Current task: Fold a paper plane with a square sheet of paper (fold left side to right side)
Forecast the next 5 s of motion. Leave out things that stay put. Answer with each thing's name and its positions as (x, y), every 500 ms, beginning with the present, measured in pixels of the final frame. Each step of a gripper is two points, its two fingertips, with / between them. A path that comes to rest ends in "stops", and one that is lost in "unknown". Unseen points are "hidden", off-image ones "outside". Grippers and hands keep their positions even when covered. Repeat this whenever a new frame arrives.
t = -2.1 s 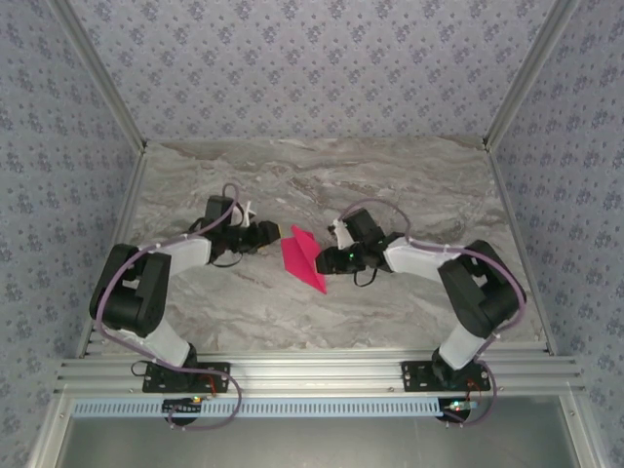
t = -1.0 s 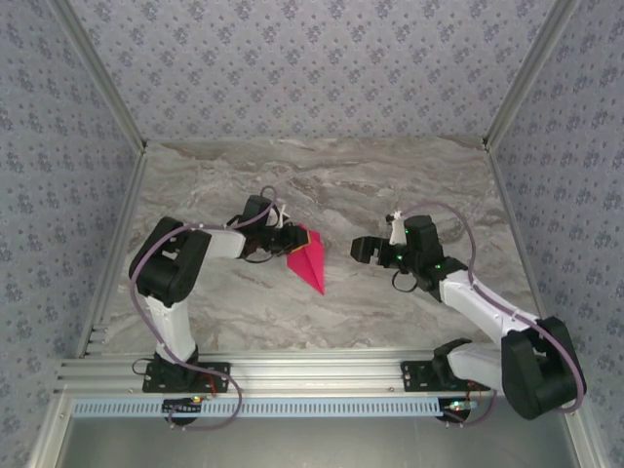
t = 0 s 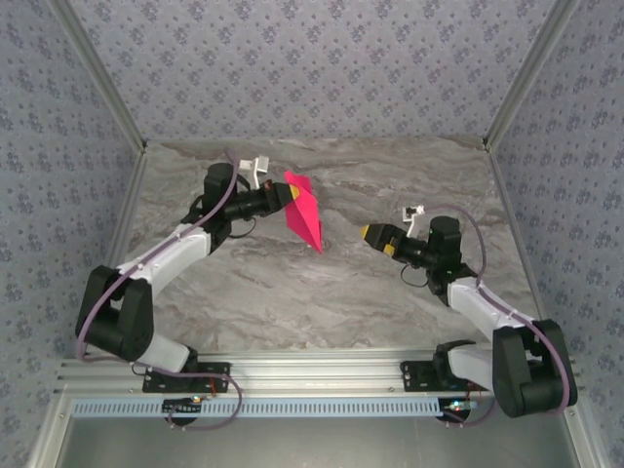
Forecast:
pink folded paper: (303, 209) (301, 205) (299, 202) (301, 207) (322, 214) (337, 228) (342, 246) (345, 254) (346, 254) (339, 257) (326, 265)
robot's left gripper: (297, 192)/(297, 192) (295, 186)/(295, 186) (297, 187)/(297, 187) (297, 189)/(298, 189) (267, 202)/(279, 198) (241, 212)/(261, 209) (242, 215)/(262, 211) (288, 241)/(304, 235) (327, 242)/(339, 235) (332, 241)/(332, 241) (315, 249)/(315, 249)
robot's right gripper: (360, 231)/(374, 239) (323, 223)/(330, 229) (307, 215)/(309, 219) (310, 222)/(311, 222) (333, 226)/(333, 226) (354, 250)/(355, 249) (341, 274)/(350, 263) (333, 257)/(361, 245) (359, 243)/(387, 245) (355, 243)/(378, 246) (341, 244)/(352, 245)

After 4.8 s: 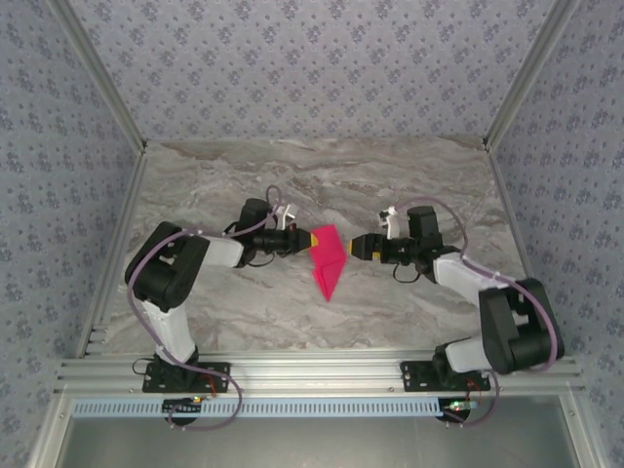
pink folded paper: (328, 259) (326, 268) (325, 269) (324, 270) (323, 264) (319, 264) (317, 265) (316, 266) (317, 265) (322, 260) (329, 264)
robot's left gripper: (317, 243)/(317, 243) (315, 249)/(315, 249) (315, 251)/(315, 251) (300, 250)/(310, 248) (307, 269)/(322, 277) (309, 285)/(327, 297) (306, 282)/(322, 294) (309, 284)/(318, 292) (312, 287)/(317, 290) (315, 280)/(317, 281) (324, 281)/(326, 281)
robot's right gripper: (347, 247)/(362, 249) (336, 241)/(344, 242) (331, 246)/(334, 246) (337, 250)/(337, 250) (333, 239)/(334, 240) (330, 243)/(331, 243) (328, 244)/(328, 244) (327, 245)/(328, 245) (328, 245)/(328, 246) (331, 228)/(347, 234) (349, 245)/(369, 251)

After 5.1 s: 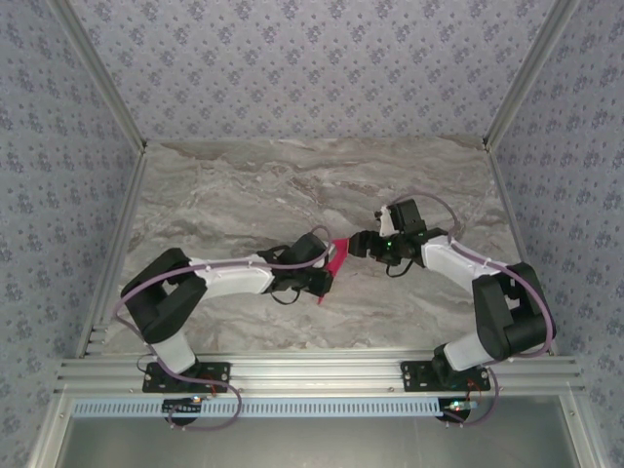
pink folded paper: (331, 265) (340, 255) stops
robot's left gripper: (327, 283)/(328, 284) (336, 275)/(337, 275) (338, 275)/(339, 274) (339, 273)/(340, 273) (338, 271)/(340, 271) (333, 271)/(339, 269) (317, 253)/(324, 250) (326, 248)/(332, 243) (334, 244)/(334, 244) stops
robot's right gripper: (350, 249)/(370, 255) (347, 250)/(363, 257) (342, 249)/(356, 255) (341, 250)/(353, 255) (338, 247)/(349, 252) (338, 248)/(350, 253) (338, 248)/(350, 253) (338, 248)/(350, 253) (337, 247)/(350, 253) (343, 232)/(358, 241) (336, 225)/(352, 235)

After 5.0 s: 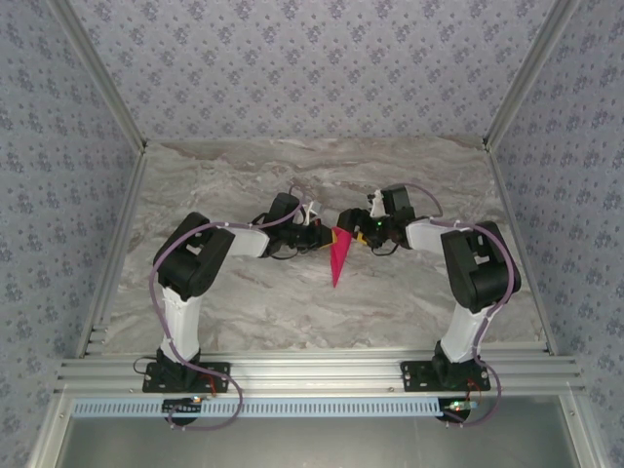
robot's left gripper: (336, 240)/(336, 240) (336, 240)/(336, 240) (335, 243)/(335, 243) (335, 244)/(335, 244) (335, 245)/(335, 245) (335, 245)/(335, 245) (335, 245)/(335, 245) (335, 245)/(335, 245) (323, 246)/(328, 244) (338, 258)/(343, 256) (345, 263)/(350, 262)
robot's right gripper: (337, 224)/(352, 235) (334, 226)/(350, 237) (332, 229)/(350, 239) (332, 231)/(350, 239) (338, 227)/(358, 235) (338, 233)/(344, 236) (340, 237)/(345, 239) (342, 240)/(345, 241) stops

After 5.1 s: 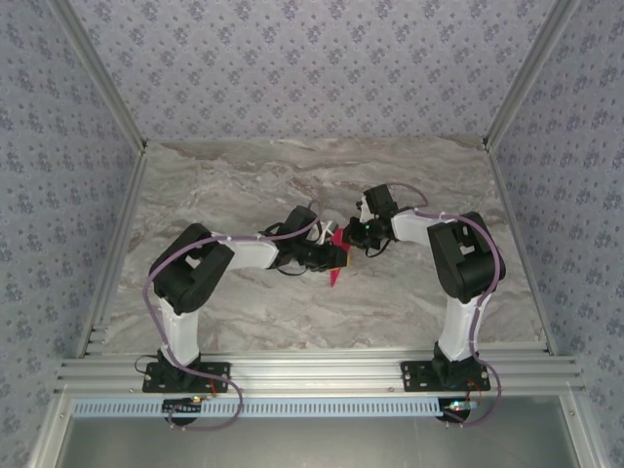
robot's right gripper: (344, 241)/(346, 242) (344, 241)/(346, 242) (344, 241)/(346, 242) (349, 246)/(349, 246) (337, 252)/(338, 252) (337, 243)/(338, 243) (338, 241)/(339, 241) (343, 232)/(343, 232) (354, 215)/(355, 216) (351, 222)/(352, 222) (336, 245)/(337, 245)

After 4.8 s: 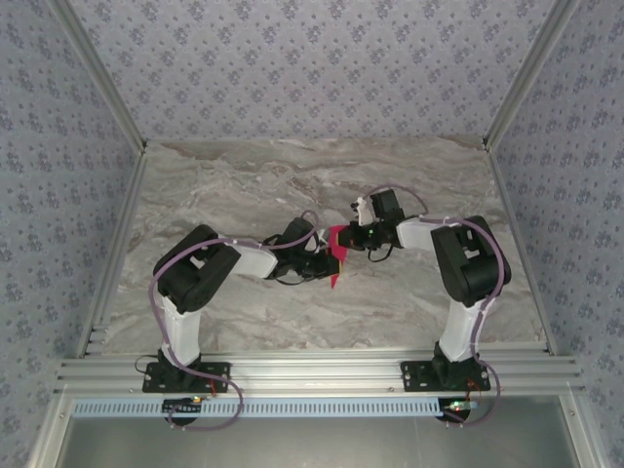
robot's left gripper: (340, 272)/(340, 272) (341, 273)/(344, 272) (345, 277)/(348, 277) (342, 279)/(346, 278) (341, 279)/(345, 278) (339, 281)/(343, 280) (338, 283)/(341, 282) (329, 290)/(330, 289) (335, 271)/(337, 270) (335, 274)/(337, 274) (333, 276)/(334, 276)

